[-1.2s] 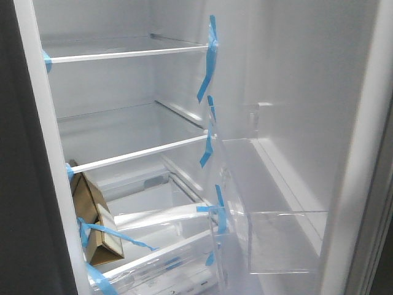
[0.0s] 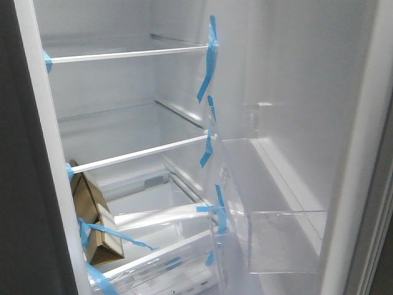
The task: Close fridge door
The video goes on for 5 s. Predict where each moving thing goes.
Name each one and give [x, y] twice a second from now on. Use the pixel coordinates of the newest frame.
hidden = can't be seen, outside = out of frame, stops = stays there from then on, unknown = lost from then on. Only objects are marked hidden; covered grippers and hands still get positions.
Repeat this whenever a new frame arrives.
dark gray fridge door: [305, 147] [305, 147] [305, 147] [301, 147] [268, 146] [197, 144] [162, 143] [148, 143] stops

